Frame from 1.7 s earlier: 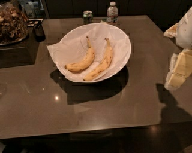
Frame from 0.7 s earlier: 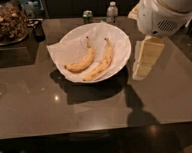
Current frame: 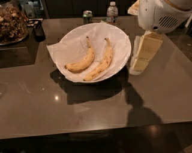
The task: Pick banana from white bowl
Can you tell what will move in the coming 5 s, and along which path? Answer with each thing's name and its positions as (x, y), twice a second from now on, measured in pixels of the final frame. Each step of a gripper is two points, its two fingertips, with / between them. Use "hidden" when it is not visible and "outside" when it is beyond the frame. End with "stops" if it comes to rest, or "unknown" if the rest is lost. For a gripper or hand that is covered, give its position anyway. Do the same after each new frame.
robot gripper: (134, 74)/(128, 12) (125, 65)/(120, 12) (119, 62)/(115, 14) (113, 63)/(111, 19) (110, 63)/(108, 23) (108, 61)/(106, 26) (107, 64)/(105, 27) (104, 68)/(102, 30) (100, 66)/(98, 37) (98, 66)/(96, 43) (97, 70)/(94, 47)

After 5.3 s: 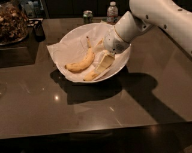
yellow spotted banana: (103, 63) (102, 63) (102, 63) (102, 63) (102, 63) (102, 63) (102, 63) (102, 64) (101, 64) (100, 64) (99, 65)
robot gripper: (97, 72)/(93, 50) (95, 76)/(92, 53) (97, 79)/(93, 55) (97, 80)/(93, 55) (99, 77)/(94, 51) (100, 74)/(95, 47) (100, 74)/(95, 47) (98, 79)/(92, 53) (97, 80)/(91, 55) (96, 79)/(91, 59) (95, 78)/(91, 65)

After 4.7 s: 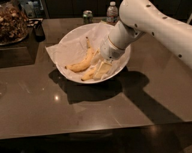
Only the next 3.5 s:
yellow spotted banana: (100, 64) (99, 65) (99, 66) (101, 64) (103, 60) (106, 55) (109, 51) (116, 49)
robot gripper: (96, 79)/(92, 63) (95, 78)/(91, 66) (95, 79)/(92, 68) (98, 75)/(94, 65) (99, 69)/(96, 59) (101, 63)/(98, 52) (104, 59)/(101, 48) (108, 55)/(106, 43)

